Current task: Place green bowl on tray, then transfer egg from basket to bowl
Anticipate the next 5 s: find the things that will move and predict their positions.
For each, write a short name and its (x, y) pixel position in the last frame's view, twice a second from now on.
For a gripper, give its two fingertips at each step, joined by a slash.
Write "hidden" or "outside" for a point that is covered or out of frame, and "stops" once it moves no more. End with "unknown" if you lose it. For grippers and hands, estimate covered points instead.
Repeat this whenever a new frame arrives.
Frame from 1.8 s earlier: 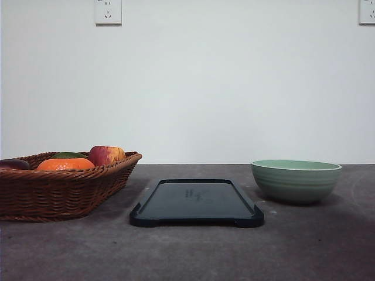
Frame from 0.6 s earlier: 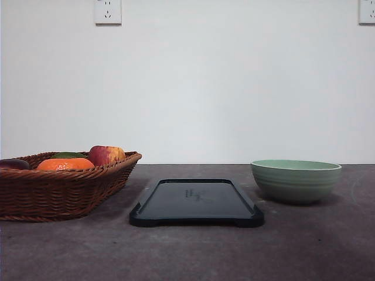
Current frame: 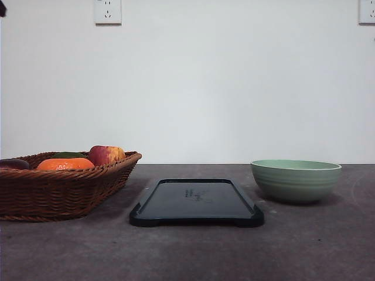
green bowl: (296, 181) (296, 181) (296, 181) (296, 181) (298, 180) (301, 179) (240, 123) (206, 133) (195, 174) (196, 179) (196, 179)
robot's left gripper: (2, 9)/(3, 9) (39, 54)/(46, 48) (33, 59)/(57, 43) (33, 59)/(57, 43) (33, 59)/(57, 43) (33, 59)/(57, 43) (33, 59)/(57, 43) (33, 59)/(57, 43) (33, 59)/(57, 43) (32, 60)/(56, 44) (27, 64)/(52, 48)
robot's right gripper: outside (338, 80)/(341, 82) (336, 78)/(355, 85) (329, 114)/(347, 120) (325, 163)/(340, 166) (332, 173)/(332, 173) (272, 106)/(273, 106) (220, 129)/(221, 129) (220, 166)/(223, 166) (213, 130)/(227, 134) (219, 112)/(233, 116)

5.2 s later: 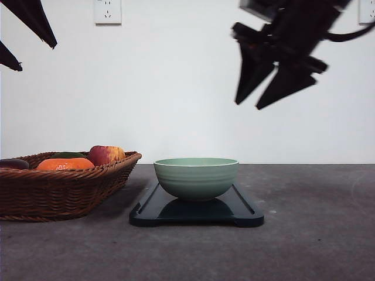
brown egg: hidden hidden hidden hidden hidden hidden hidden (62, 167) (80, 126) (134, 100) (191, 127)
robot's left gripper: (27, 64)/(52, 48) (26, 65)/(51, 49) (39, 117)/(67, 109) (61, 144)/(87, 141) (66, 172)/(91, 170) (67, 186)/(89, 184) (72, 186)/(84, 185) (70, 186)/(82, 185) (67, 120)/(79, 118) (154, 85)/(164, 80) (199, 128)/(209, 125)
robot's right gripper: (232, 104)/(246, 108) (277, 112)/(293, 117) (269, 94)/(284, 100) (269, 94)/(284, 100) (270, 91)/(285, 96) (267, 87)/(282, 92) stops

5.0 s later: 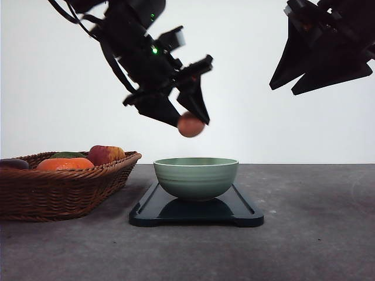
brown egg: (191, 125) (198, 155) (196, 163) hidden hidden hidden hidden hidden hidden hidden hidden
robot's left gripper: (197, 127)/(207, 123) (206, 158)/(216, 156) (204, 167)/(215, 166) (203, 170)/(214, 170) (199, 183)/(215, 183) (199, 162)/(222, 160) (184, 122)/(207, 115) (135, 91)/(158, 80) (65, 99)/(91, 86) (55, 105)/(68, 98) (62, 101)/(62, 101)
robot's right gripper: (268, 87)/(283, 92) (267, 87)/(282, 92) (268, 88)/(283, 93) (268, 88)/(283, 93) (268, 88)/(283, 93) (268, 88)/(283, 94) (269, 91)/(284, 96) (269, 91)/(284, 96) (274, 98)/(290, 102) (285, 88)/(293, 91) (282, 83)/(283, 83)

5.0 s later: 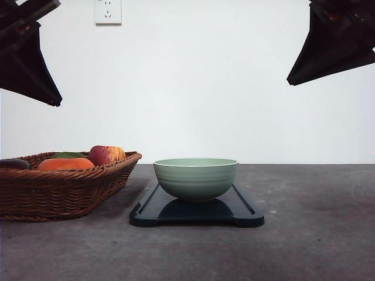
robot's left gripper: (62, 101)/(62, 101) (27, 86)/(27, 86) outside outside stops
robot's right gripper: (282, 83)/(283, 83) (277, 72)/(278, 72) (275, 66)/(276, 66) (275, 66)/(276, 66) (276, 66)/(277, 66) (374, 86)/outside outside stops

